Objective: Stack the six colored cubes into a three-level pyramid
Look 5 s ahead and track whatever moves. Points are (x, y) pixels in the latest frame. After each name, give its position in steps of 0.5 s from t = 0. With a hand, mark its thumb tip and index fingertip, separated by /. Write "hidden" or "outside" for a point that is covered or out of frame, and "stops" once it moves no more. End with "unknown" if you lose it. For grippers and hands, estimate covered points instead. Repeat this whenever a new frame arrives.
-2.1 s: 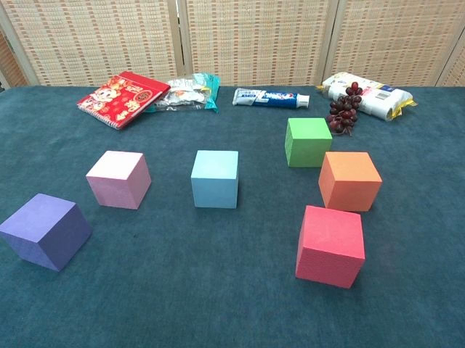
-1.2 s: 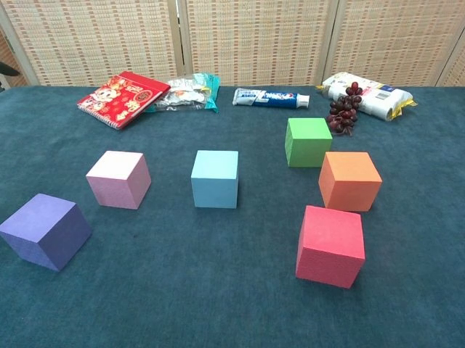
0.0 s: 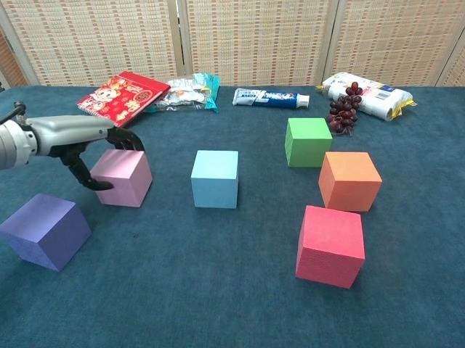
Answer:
pink cube: (121, 178) (153, 173) (171, 173) (177, 177) stops
left robot hand: (113, 186)/(144, 153) (147, 181)/(173, 146) (168, 181)/(193, 148) (175, 186)/(198, 152) (176, 186)/(199, 152) (174, 192)/(203, 149) (169, 193)/(203, 146) (135, 170)/(167, 119) (81, 136)/(111, 75) (36, 130)/(69, 62) (39, 130)/(70, 61)
right robot hand: outside outside outside outside outside outside outside outside (458, 172)/(416, 96) (378, 189)/(348, 135) (368, 194)/(352, 154)

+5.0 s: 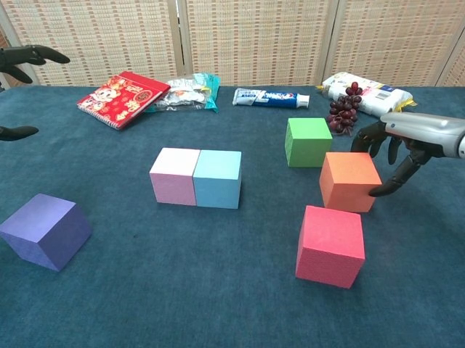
orange cube: (350, 182) (315, 173) (278, 175) (265, 178) (260, 179) stops
left robot hand: (39, 130)/(70, 61) (28, 122)/(60, 50) (18, 125)/(49, 53) (15, 128)/(46, 57) (13, 130)/(44, 58) (15, 132)/(46, 61) (19, 132)/(49, 61) (19, 134)/(49, 63) (19, 132)/(49, 60) (22, 134)/(52, 63) (19, 136)/(49, 68)
right robot hand: (368, 194)/(352, 154) (333, 182)/(319, 143) (294, 183)/(281, 146) (279, 186)/(270, 150) (272, 189)/(264, 152) (271, 189)/(264, 152) (273, 189)/(264, 151) (271, 193)/(258, 151) (274, 196)/(252, 133) (309, 164)/(275, 95) (297, 168)/(267, 104)

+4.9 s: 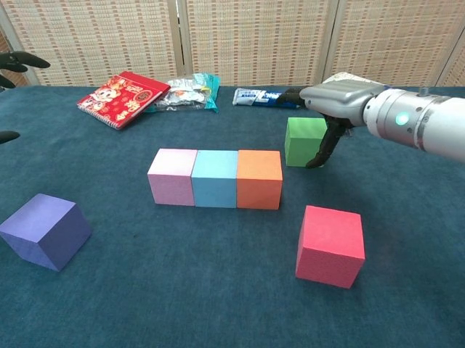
purple cube: (46, 231) (46, 231) (46, 231) (46, 231) (46, 231) (56, 227) (87, 134) (146, 113) (183, 137) (186, 141) (187, 142)
left robot hand: (20, 135)/(50, 66) (15, 141)/(46, 73) (3, 159)/(42, 92) (0, 234)/(45, 165) (7, 240)/(69, 180) (28, 237)/(75, 195) (62, 145)/(94, 100) (128, 118)/(153, 81) (171, 141)/(191, 107) (175, 145)/(194, 111) (175, 147)/(195, 113)
right robot hand: (306, 166)/(276, 102) (280, 170)/(250, 108) (313, 155)/(282, 85) (441, 102)/(407, 12) (464, 111)/(449, 22) (464, 123)/(461, 33) outside outside outside outside outside

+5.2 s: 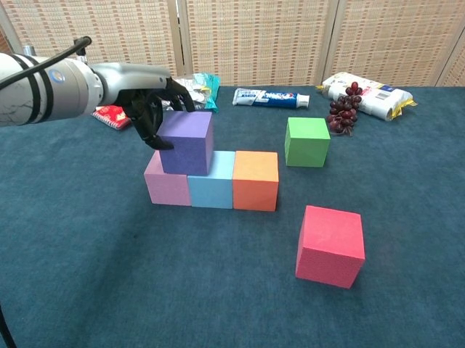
green cube: (307, 141) (307, 141) (307, 141) (307, 141) (307, 141) (307, 141) (307, 141) (307, 141) (307, 141) (306, 141) (302, 127)
left robot hand: (174, 147)/(194, 112) (175, 149)/(196, 114) (177, 150)/(198, 115) (177, 151)/(198, 115) (174, 153)/(199, 111) (160, 149)/(190, 98) (105, 121)/(132, 62) (29, 117)/(45, 53) outside outside outside
right robot hand: outside outside outside outside outside outside (458, 141)/(435, 56) (384, 144)/(350, 78) (333, 149)/(309, 101) (317, 152)/(303, 115) (310, 139)/(300, 100)

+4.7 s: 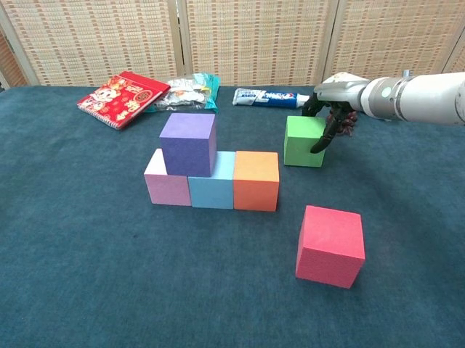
green cube: (305, 141) (300, 118) (275, 118) (249, 138) (240, 146) stops
right robot hand: (311, 151)/(302, 117) (309, 130)/(299, 88) (283, 130)/(275, 86) (254, 151)/(252, 107) (246, 159)/(243, 115) (244, 159)/(240, 116) (242, 160)/(239, 116) (240, 162)/(237, 116) (242, 163)/(235, 115) (252, 158)/(239, 105) (277, 149)/(259, 96)

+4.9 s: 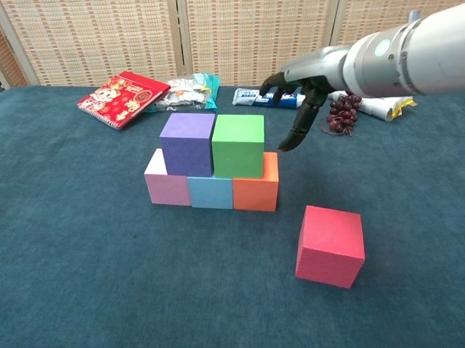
red cube: (330, 246) (330, 246) (330, 246) (330, 246) (330, 246) (330, 246) (330, 246) (329, 248) (332, 233) (316, 140) (265, 84)
right robot hand: (278, 149)/(260, 94) (271, 152)/(256, 102) (262, 154)/(248, 103) (260, 157)/(246, 104) (289, 146)/(267, 87) (327, 206)/(300, 143) (354, 257)/(325, 193) (337, 272)/(315, 211) (332, 256)/(314, 195) (317, 157)/(294, 95) (263, 92)/(247, 41)

